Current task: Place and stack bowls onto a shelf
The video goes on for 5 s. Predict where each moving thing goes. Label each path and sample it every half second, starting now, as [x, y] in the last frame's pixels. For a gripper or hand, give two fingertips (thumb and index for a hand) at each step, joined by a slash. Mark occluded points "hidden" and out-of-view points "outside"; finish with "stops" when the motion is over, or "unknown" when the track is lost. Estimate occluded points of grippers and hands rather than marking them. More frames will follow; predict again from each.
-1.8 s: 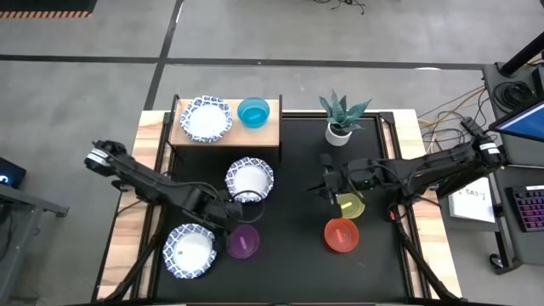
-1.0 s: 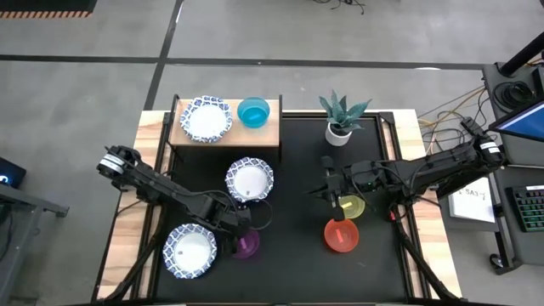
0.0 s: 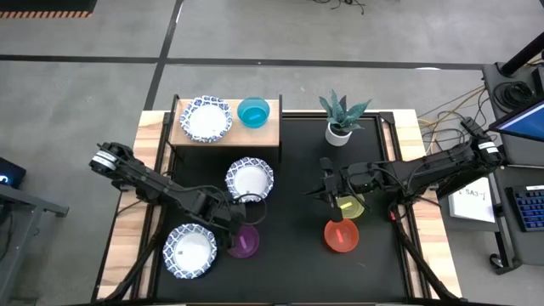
purple bowl: [242, 241] [242, 241] [239, 244] [243, 227] [249, 188] [250, 155] [251, 123] [251, 103] stops
left gripper: [224, 250]/[236, 244] [224, 247]/[233, 244] [225, 247]/[229, 245] [227, 228]/[231, 226] [231, 188]/[236, 186] [234, 157]/[238, 155] [237, 127]/[241, 125] [239, 109]/[242, 106] [238, 108]/[242, 106] [238, 108]/[242, 105] [234, 104]/[243, 95]
right gripper: [303, 194]/[305, 196] [303, 194]/[305, 196] [303, 194]/[305, 196] [303, 193]/[305, 196] [303, 193]/[305, 195] [303, 192]/[306, 195] [303, 192]/[306, 194] [304, 191]/[306, 193] [304, 189]/[307, 192] [305, 188]/[308, 191] [304, 181]/[306, 185]

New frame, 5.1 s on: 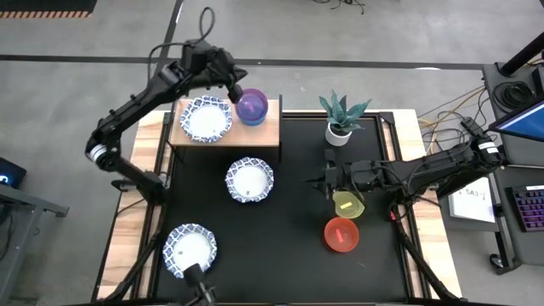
left gripper: [234, 103]/[243, 94] [239, 112]/[246, 79] [229, 124]/[240, 90] [218, 136]/[235, 103] [207, 147]/[228, 115] [200, 156]/[217, 120] [199, 158]/[214, 121] [198, 159]/[215, 122] [197, 168]/[218, 133] [215, 175]/[234, 153] [221, 183]/[237, 165]
right gripper: [303, 180]/[306, 184] [300, 175]/[303, 178] [290, 152]/[293, 165] [278, 128]/[283, 151] [266, 105]/[272, 136] [249, 85]/[253, 116] [247, 100]/[249, 112] [248, 103]/[251, 112] [263, 128]/[265, 131] [293, 158]/[295, 161] [299, 160]/[301, 163]
human hand on the right: outside outside outside outside outside [280, 303]/[283, 297] [274, 299]/[273, 285] outside outside outside outside

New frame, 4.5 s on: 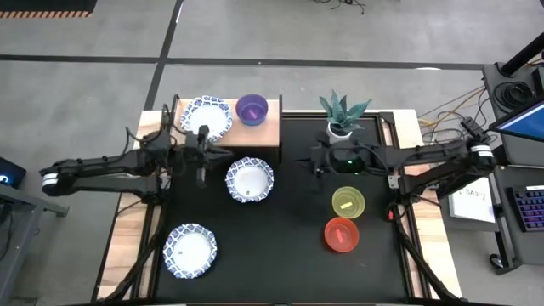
blue and white patterned bowl: [249, 179] [249, 179] [249, 179] [249, 179] [249, 180] [249, 181] [252, 183] [258, 187] [257, 184] [218, 111] [207, 110]
left gripper: [217, 175]/[235, 154] [222, 184]/[237, 166] [226, 193]/[240, 178] [231, 201]/[243, 190] [234, 202]/[245, 192] [237, 202]/[247, 194] [240, 200]/[245, 196] [242, 199]/[245, 196] [239, 196]/[241, 193] [209, 132]/[212, 129] [204, 129]/[207, 127]
right gripper: [295, 160]/[298, 163] [299, 160]/[301, 163] [303, 160]/[305, 163] stops

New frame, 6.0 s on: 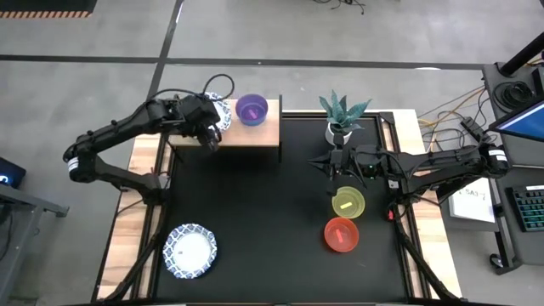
yellow bowl: [348, 202] [348, 202] [348, 202] [348, 202] [348, 202] [348, 202] [337, 200] [316, 196] [285, 176] [256, 133] [258, 105]
left gripper: [204, 133]/[209, 128] [223, 162]/[231, 153] [238, 168]/[239, 158] [238, 167]/[238, 157] [236, 166]/[235, 156] [235, 166]/[235, 156] [235, 166]/[235, 156] [235, 166]/[235, 156] [233, 164]/[233, 154] [223, 159]/[220, 148] [219, 157]/[215, 147]
right gripper: [307, 160]/[309, 162] [306, 160]/[308, 162] [303, 160]/[305, 163] [313, 177]/[319, 178] [328, 199]/[339, 196] [331, 201]/[341, 198] [326, 198]/[331, 197] [311, 192]/[315, 194] [287, 179]/[290, 181] [262, 145]/[265, 148] [262, 116]/[265, 118]

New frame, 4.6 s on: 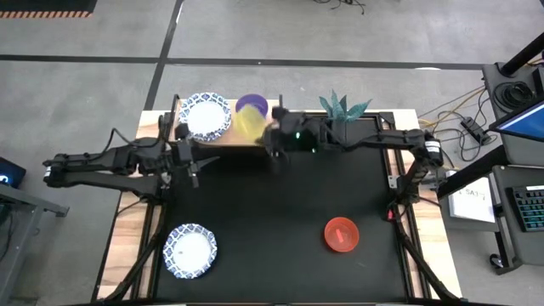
yellow bowl: [250, 123] [260, 100] [256, 104] stops
left gripper: [220, 157]/[217, 147] [218, 156]/[215, 147] [218, 156]/[215, 147] [218, 156]/[215, 147] [218, 156]/[215, 147] [219, 157]/[216, 147] [222, 158]/[219, 149] [227, 161]/[225, 152] [231, 164]/[230, 155] [223, 207]/[235, 199] [205, 244]/[217, 238]
right gripper: [258, 138]/[260, 140] [264, 110]/[266, 113] [260, 111]/[263, 114] [257, 109]/[260, 114] [253, 107]/[255, 114] [247, 113]/[250, 118] [251, 129]/[254, 133] [266, 153]/[269, 156] [280, 176]/[283, 178] [299, 167]/[302, 170] [309, 166]/[312, 169]

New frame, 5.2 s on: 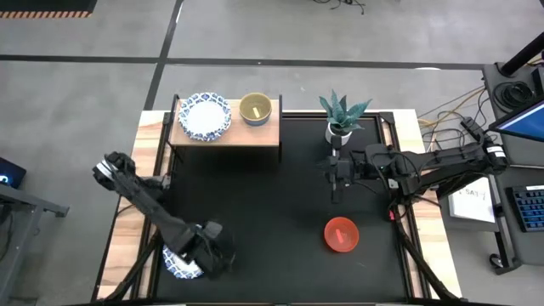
blue and white patterned bowl: [190, 251] [190, 251] [190, 251] [190, 251] [196, 248] [222, 232] [239, 181] [213, 108] [207, 106] [206, 108] [205, 112]
left gripper: [197, 262]/[209, 256] [196, 268]/[203, 257] [197, 272]/[200, 259] [198, 270]/[200, 264] [204, 266]/[206, 264] [221, 251]/[224, 250] [230, 204]/[234, 203] [216, 126]/[218, 124] [212, 123]/[214, 121] [211, 125]/[214, 121] [215, 137]/[221, 129]
right gripper: [314, 165]/[316, 168] [308, 170]/[311, 172] [305, 171]/[308, 173] [304, 172]/[307, 174] [304, 173]/[307, 176] [309, 184]/[312, 186] [315, 196]/[318, 199] stops

